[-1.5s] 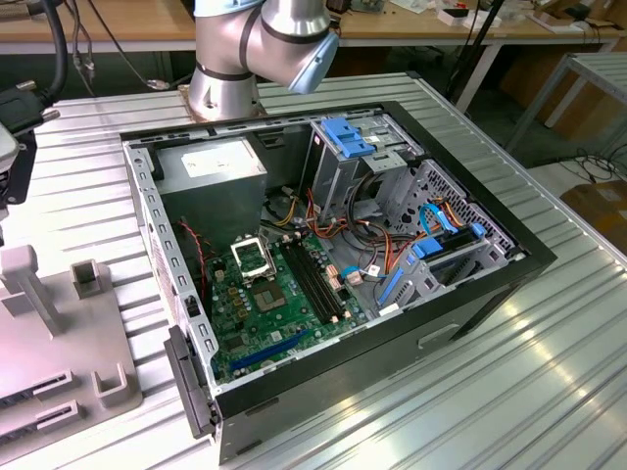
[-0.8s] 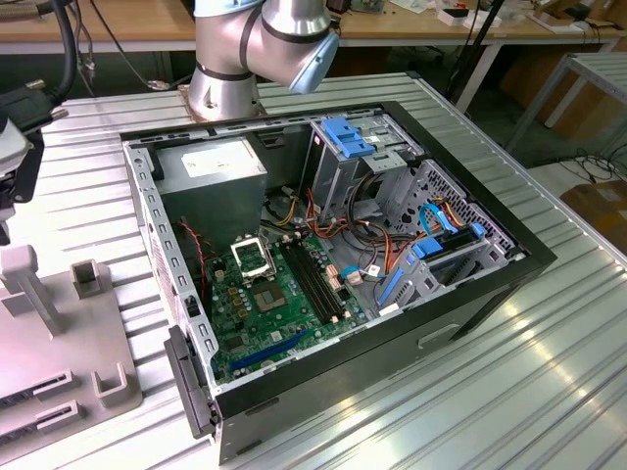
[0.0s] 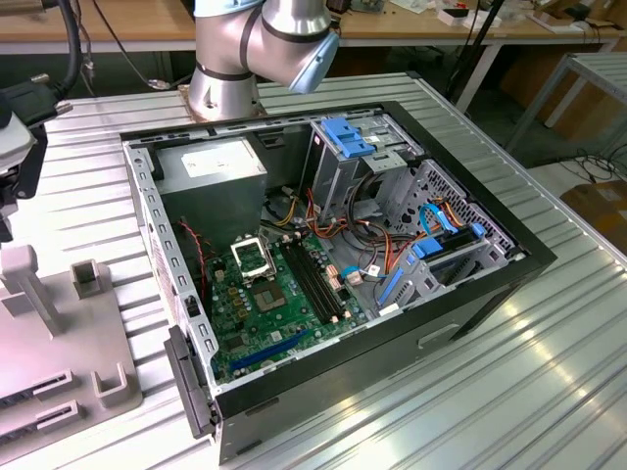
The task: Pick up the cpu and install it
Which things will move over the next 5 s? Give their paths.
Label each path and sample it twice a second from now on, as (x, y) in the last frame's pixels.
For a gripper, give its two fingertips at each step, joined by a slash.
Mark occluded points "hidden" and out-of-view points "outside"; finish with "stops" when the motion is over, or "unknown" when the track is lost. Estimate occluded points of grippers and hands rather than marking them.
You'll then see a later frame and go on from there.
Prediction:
square silver CPU chip: hidden hidden hidden (3, 232) (9, 231) (16, 229) (24, 228) (31, 226) (41, 223) (49, 221) (58, 219)
gripper: (2, 233)/outside (12, 231)/outside (21, 229)/outside (30, 227)/outside (39, 226)/outside (46, 224)/outside (53, 223)/outside (62, 221)/(8, 231) (70, 219)/(17, 229) (76, 218)/(24, 228) (87, 216)/(36, 225)

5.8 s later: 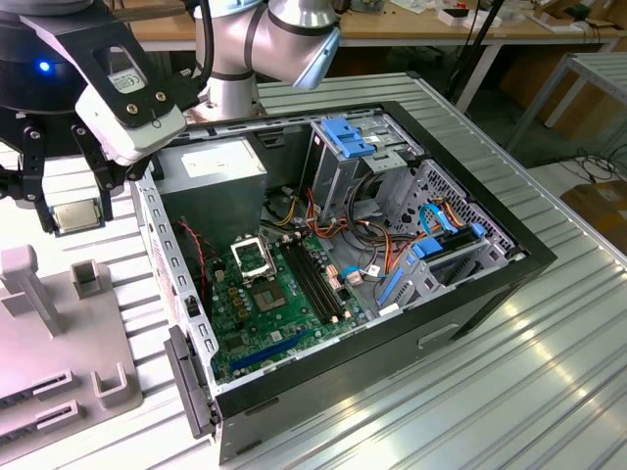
square silver CPU chip: (76, 216) (78, 216) (82, 215) (88, 214) (93, 213) (99, 212) (107, 211) (110, 210) (115, 209) (121, 208) (126, 207)
gripper: (102, 213)/(52, 222) (103, 213)/(54, 221) (106, 212)/(57, 221) (112, 211)/(63, 220) (117, 210)/(69, 219) (123, 209)/(75, 217) (130, 208)/(84, 216) (134, 207)/(87, 215) (138, 206)/(93, 214) (143, 205)/(97, 213) (148, 204)/(103, 212)

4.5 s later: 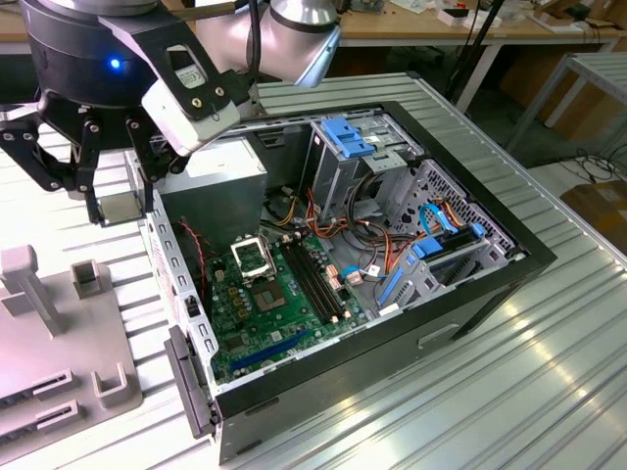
square silver CPU chip: (121, 208) (126, 207) (132, 206) (138, 205) (144, 204) (150, 203) (156, 202) (161, 200) (166, 200) stops
gripper: (143, 205)/(97, 213) (148, 204)/(103, 212) (154, 203)/(109, 211) (159, 202)/(115, 210) (165, 201)/(121, 208) (170, 200)/(128, 207) (176, 199)/(134, 206) (181, 198)/(139, 205) (185, 197)/(144, 204) stops

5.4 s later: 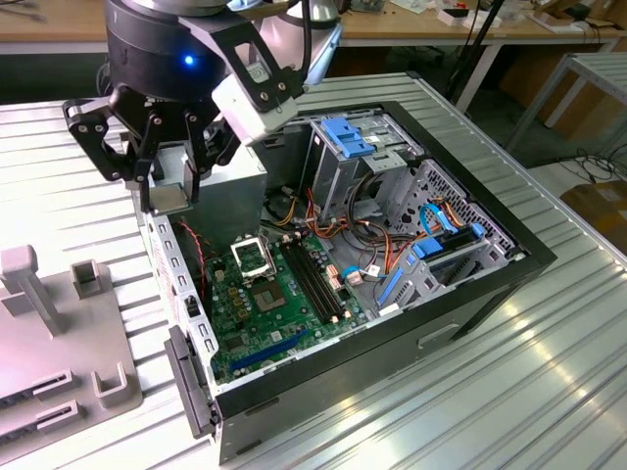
square silver CPU chip: (168, 199) (177, 197) (193, 195) (215, 191) (225, 192) (236, 192) (247, 193) (258, 194) (267, 194) (277, 195) (286, 195)
gripper: (187, 197)/(146, 204) (194, 196)/(154, 203) (215, 192)/(177, 199) (236, 189)/(200, 195) (252, 187)/(218, 193) (263, 187)/(229, 193) (266, 191)/(234, 197) (272, 193)/(240, 200) (285, 193)/(255, 199) (297, 192)/(268, 198) (298, 194)/(269, 200)

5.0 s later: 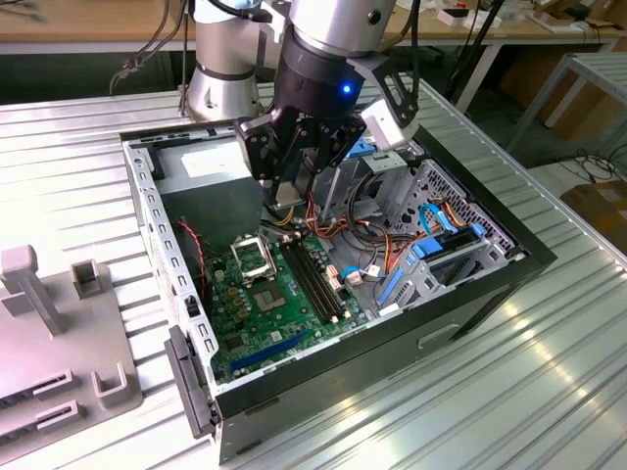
square silver CPU chip: (286, 195) (286, 197) (286, 200) (286, 202) (286, 203) (285, 204) (285, 206) (285, 208) (286, 212) (286, 216) (286, 220)
gripper: (298, 194)/(269, 200) (298, 198)/(269, 204) (297, 199)/(269, 205) (297, 199)/(269, 205) (297, 201)/(269, 207) (296, 203)/(268, 209) (296, 205)/(268, 211) (296, 207)/(268, 213) (297, 210)/(269, 216) (297, 215)/(269, 221) (297, 219)/(269, 226)

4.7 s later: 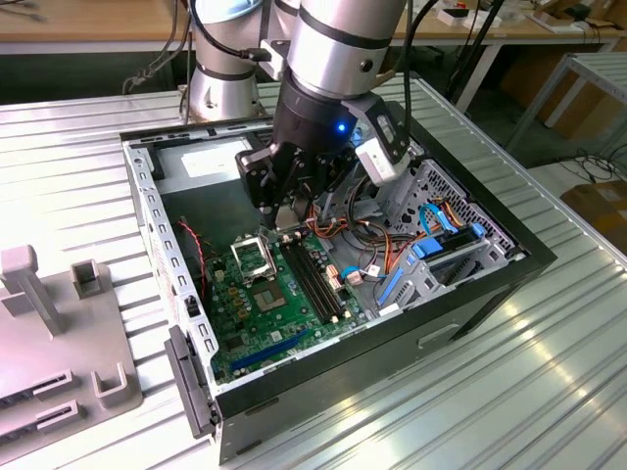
square silver CPU chip: (286, 217) (286, 222) (286, 224) (286, 224) (286, 225) (286, 227) (286, 229) stops
gripper: (297, 217)/(269, 224) (297, 221)/(269, 228) (297, 223)/(269, 230) (297, 223)/(269, 230) (296, 225)/(269, 231) (296, 226)/(269, 233) (296, 227)/(269, 234) stops

